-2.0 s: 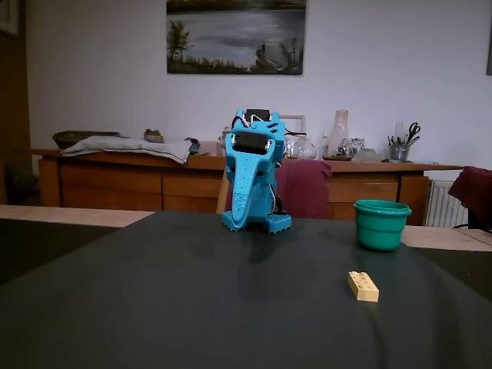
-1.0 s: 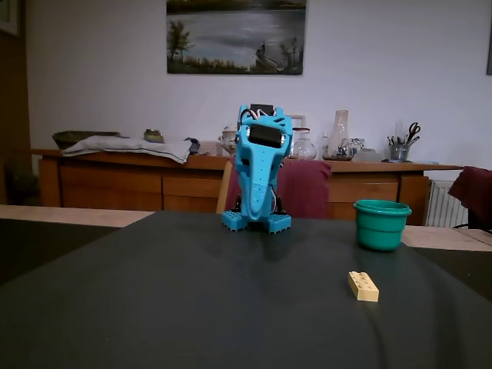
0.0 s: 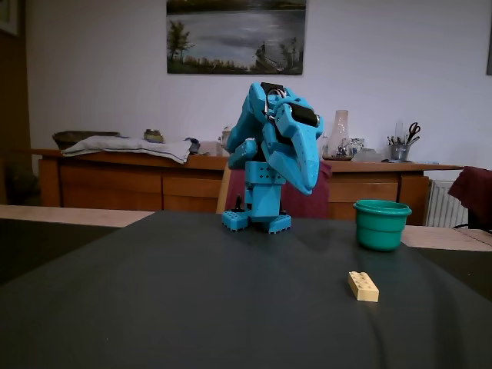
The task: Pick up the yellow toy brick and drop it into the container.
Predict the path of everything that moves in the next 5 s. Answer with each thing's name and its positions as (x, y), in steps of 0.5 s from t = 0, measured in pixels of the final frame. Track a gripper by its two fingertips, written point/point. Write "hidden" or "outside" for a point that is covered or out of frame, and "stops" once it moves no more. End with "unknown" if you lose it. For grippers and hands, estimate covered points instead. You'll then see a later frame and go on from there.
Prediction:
yellow toy brick: (363, 286) (363, 286) (363, 286) (363, 286) (363, 286) (363, 286) (363, 286) (363, 286) (363, 286) (361, 286) (353, 280)
gripper: (313, 188)/(313, 188) (342, 163)/(342, 163) (370, 207)/(370, 207) (383, 235)/(383, 235) (375, 244)/(375, 244) (374, 248)/(408, 245) (334, 263)/(375, 263) (336, 275)/(373, 275) (340, 287)/(378, 287) (346, 289)/(385, 288) (345, 287)/(355, 287)

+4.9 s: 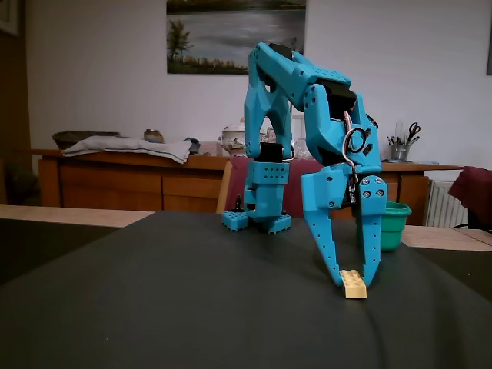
yellow toy brick: (353, 284) (354, 266) (391, 194) (379, 166) (378, 159) (379, 176) (383, 178) hidden hidden hidden hidden
gripper: (345, 287)/(355, 287) (348, 269)/(358, 269) (380, 198)/(388, 197) (363, 158)/(370, 157) (370, 160)/(377, 159) (370, 179)/(377, 178) (374, 183)/(380, 182) (375, 187)/(387, 184) (376, 164)/(376, 163) (275, 66)/(275, 65) (242, 99)/(242, 99)

